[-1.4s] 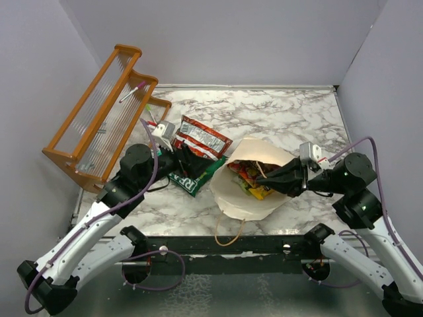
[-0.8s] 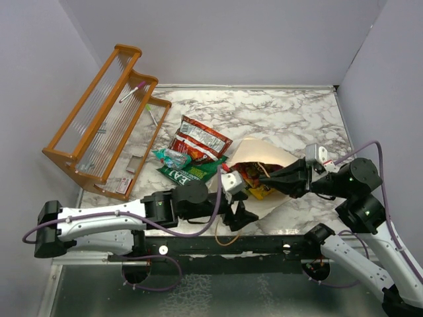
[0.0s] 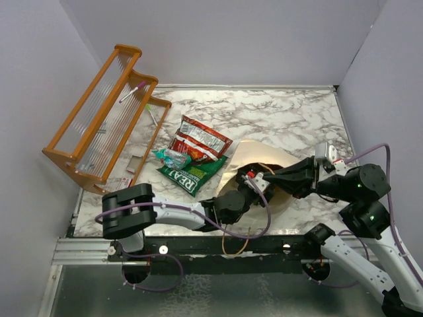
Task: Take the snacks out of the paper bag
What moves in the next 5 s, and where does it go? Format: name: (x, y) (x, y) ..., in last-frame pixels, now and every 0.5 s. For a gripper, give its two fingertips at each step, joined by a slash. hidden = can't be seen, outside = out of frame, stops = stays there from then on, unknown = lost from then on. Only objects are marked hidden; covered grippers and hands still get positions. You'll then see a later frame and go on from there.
cream paper bag: (256, 180) (257, 181) (259, 182) (259, 188) (256, 199) (254, 207) (257, 203) (254, 210) (247, 211) (240, 211) (244, 200)
brown sea salt chip bag: (256, 171) (257, 172) (258, 172) (259, 176) (260, 184) (262, 188) (262, 187) (257, 190) (251, 189) (248, 189) (256, 184)
purple snack pouch: hidden hidden hidden hidden hidden (274, 201) (274, 200) (270, 204) (256, 206) (258, 207) (265, 204)
orange-red snack packet: hidden hidden hidden hidden hidden (246, 210) (247, 209) (244, 211) (236, 211) (233, 213) (235, 206)
yellow candy packet: hidden hidden hidden (264, 202) (257, 215) (252, 224) (251, 223) (251, 223) (243, 224) (237, 225) (239, 219)
small light green packet: hidden hidden hidden hidden hidden (237, 215) (237, 214) (236, 216) (229, 216) (225, 218) hidden
robot's left gripper: (255, 170)/(272, 183) (255, 156)/(275, 166) (260, 153)/(267, 157) (260, 164)/(260, 164) (257, 179)/(257, 179) (264, 175)/(264, 175) (268, 175)/(268, 176) (259, 175)/(275, 196) (252, 178)/(269, 198) (260, 190)/(272, 211) (251, 168)/(265, 192)
robot's right gripper: (263, 174)/(263, 174) (265, 175)/(265, 175) (267, 172)/(267, 172) (275, 154)/(275, 154) (276, 145)/(276, 145) (275, 142)/(275, 142) (277, 150)/(277, 150) (280, 153)/(280, 153) (272, 163)/(272, 163) (275, 152)/(275, 152) (280, 151)/(280, 151)

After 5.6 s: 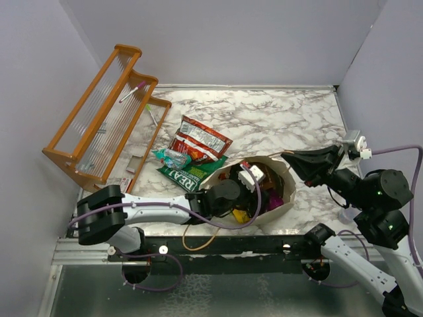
cream paper bag: (247, 192) (258, 180) (263, 164) (265, 161) (268, 161) (263, 168) (264, 172) (265, 172) (267, 173) (268, 174) (274, 174)
brown sea salt chip bag: (262, 182) (263, 178) (263, 165) (269, 162) (262, 158) (247, 155) (252, 138) (239, 98) (199, 106) (179, 124) (181, 139)
purple snack pouch: (270, 203) (273, 185) hidden (278, 174) (273, 173) (269, 173) (265, 178) (265, 177) (278, 183) (281, 186) hidden
orange-red snack packet: (237, 201) (246, 192) (250, 183) (252, 182) (252, 181) (243, 181) (239, 180) (235, 173) (255, 167) (262, 166) (277, 166)
yellow candy packet: (241, 215) (240, 205) (248, 193) (251, 192) (250, 190) (241, 190) (242, 187) (241, 183) (247, 178) (249, 176) hidden
small light green packet: hidden hidden hidden hidden hidden hidden (232, 182) (230, 177) (244, 170) (249, 167) (254, 165)
robot's left gripper: (250, 176)/(268, 194) (266, 166)/(269, 168) (274, 157)/(274, 157) (273, 152)/(273, 152) (258, 149)/(258, 149) (244, 145)/(244, 145) (249, 125)/(249, 125) (240, 79)/(240, 79) (181, 88)/(181, 88) (162, 116)/(162, 116) (176, 132)/(176, 132)
robot's right gripper: (283, 150)/(283, 150) (298, 120)/(298, 120) (291, 94)/(291, 94) (284, 91)/(284, 91) (267, 131)/(267, 131) (278, 132)/(278, 132) (273, 137)/(273, 137) (301, 130)/(301, 130) (317, 129)/(317, 129) (324, 132)/(324, 132) (330, 133)/(330, 133)

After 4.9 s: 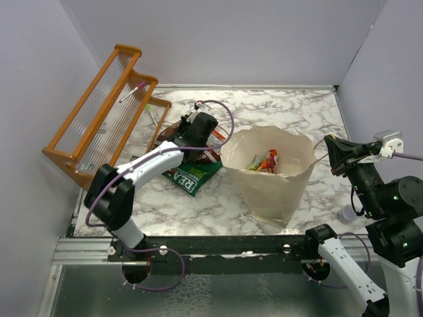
cream paper bag: (268, 173) (299, 180) (297, 165) (273, 177) (262, 187) (264, 190) (264, 190) (268, 191) (271, 191) (272, 190) (271, 193)
brown sea salt chip bag: (180, 138) (184, 145) stops
purple snack pouch: hidden hidden hidden hidden hidden (270, 192) (271, 190) (275, 191) (278, 192) (280, 188) (276, 188)
orange-red snack packet: (269, 164) (313, 172) hidden (260, 171) hidden (257, 185) (256, 183) hidden (258, 184) (262, 181) (257, 183)
yellow candy packet: hidden hidden hidden (272, 189) (267, 192) (264, 195) (264, 195) hidden hidden hidden hidden
small light green packet: (254, 165) hidden hidden (255, 184) (254, 187) (255, 191) hidden hidden hidden hidden hidden
robot's left gripper: (175, 131)/(175, 131) (194, 145)/(202, 148) (186, 130)/(208, 134) (173, 136)/(196, 141) (200, 159)/(214, 167) (237, 195)/(242, 214) (258, 207)/(266, 229) (258, 178)/(264, 198) (273, 183)/(273, 201) (279, 187)/(277, 193) (272, 189)/(272, 189)
robot's right gripper: (329, 133)/(329, 133) (357, 129)/(357, 129) (330, 98)/(330, 98) (259, 134)/(259, 134) (268, 162)/(268, 162) (268, 159)/(268, 159) (273, 159)/(273, 159) (275, 161)/(275, 161) (278, 161)/(278, 161) (280, 162)/(280, 162) (284, 157)/(284, 157)

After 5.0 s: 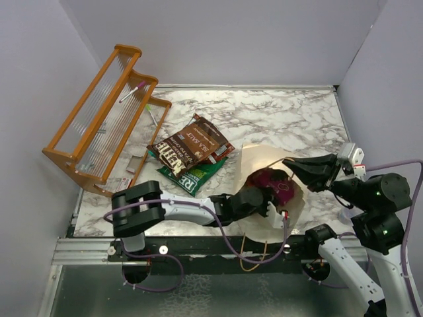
cream paper bag: (271, 193) (268, 202) (268, 203) (272, 201) (273, 199) (272, 197) (272, 195) stops
purple snack pouch: (276, 188) (271, 195) (277, 198) (266, 198) (279, 207) (283, 208) (282, 207) (282, 205) (282, 204) (284, 198) (253, 179)
orange-red snack packet: (257, 183) (251, 185) (247, 185) hidden hidden (276, 190) (274, 191) (271, 191) (270, 192) (268, 187) (266, 184)
yellow candy packet: hidden hidden hidden (267, 210) (279, 191) (283, 185) (283, 184) (282, 182) (282, 182) (280, 180) (280, 183)
robot's left gripper: (272, 189)/(272, 189) (270, 194)/(270, 194) (276, 191)/(276, 191) (274, 165)/(274, 165) (281, 186)/(282, 188) (281, 221)/(284, 239) (282, 214)/(284, 237) (276, 207)/(280, 229) (271, 205)/(272, 210) (269, 199)/(271, 206) (249, 191)/(253, 199)
robot's right gripper: (285, 157)/(285, 157) (289, 150)/(289, 150) (287, 147)/(287, 147) (295, 140)/(295, 140) (295, 141)/(295, 141) (294, 142)/(294, 142) (294, 143)/(294, 143) (294, 143)/(294, 143) (295, 144)/(295, 144) (295, 143)/(295, 143) (298, 139)/(298, 139)

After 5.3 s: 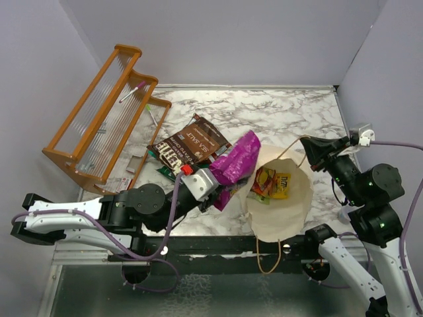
cream paper bag: (276, 193) (284, 169) (295, 164) (298, 172) (293, 187) (289, 190) (287, 190) (287, 190) (288, 190) stops
purple snack pouch: (233, 167) (210, 150) (208, 151) (198, 133) (196, 128) (201, 136) (204, 141) stops
orange-red snack packet: (264, 182) (269, 178) (291, 164) (296, 162) (287, 181) (286, 187) (286, 187) (286, 186) (286, 183) (286, 179) (288, 178)
yellow candy packet: (280, 186) (283, 182) (297, 171) (301, 173) (298, 191) (297, 195) (297, 195) (297, 195) (299, 194) (301, 192) (303, 190)
small light green packet: (261, 196) (268, 189) (287, 177) (294, 177) (284, 189) (280, 191) (280, 191) (280, 191) (280, 190) (280, 189) hidden
robot's left gripper: (224, 172)/(229, 179) (195, 162)/(202, 165) (201, 163)/(207, 166) (185, 136)/(191, 137) (196, 135)/(200, 138) (195, 136)/(207, 143) (200, 142)/(219, 151) (250, 207)/(255, 227) (271, 213)/(270, 231) (279, 186)/(279, 203) (286, 180)/(286, 194)
robot's right gripper: (303, 133)/(303, 133) (322, 107)/(323, 107) (334, 89)/(334, 89) (286, 138)/(287, 138) (293, 160)/(293, 160) (296, 156)/(296, 156) (294, 154)/(294, 154) (293, 152)/(293, 152) (297, 150)/(297, 150) (300, 149)/(300, 149) (301, 150)/(301, 150)

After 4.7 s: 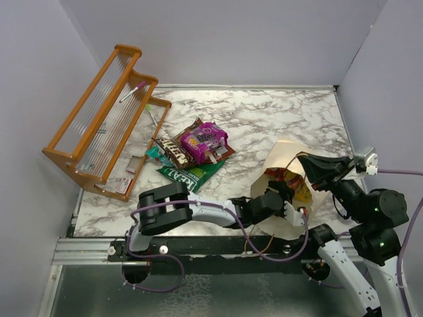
cream paper bag: (289, 188) (291, 187) (297, 181) (295, 183) (292, 183) (290, 183) (290, 184) (289, 183) (288, 183) (285, 186) (285, 188)
orange-red snack packet: (286, 178) (289, 178) (293, 174) (291, 179) (287, 188) (283, 199) (279, 200) (278, 200) (279, 197) (288, 192) (274, 183)
yellow candy packet: (301, 192) (305, 190) (306, 184) (302, 179) (299, 180) (296, 184) stops
robot's left gripper: (284, 183)/(284, 197) (287, 179)/(287, 196) (292, 178)/(292, 183) (286, 173)/(286, 173) (289, 184)/(289, 184) (288, 193)/(288, 193) (288, 196)/(288, 196) (288, 205)/(289, 210) (281, 200)/(281, 201) (281, 195)/(281, 195) (264, 187)/(264, 187)

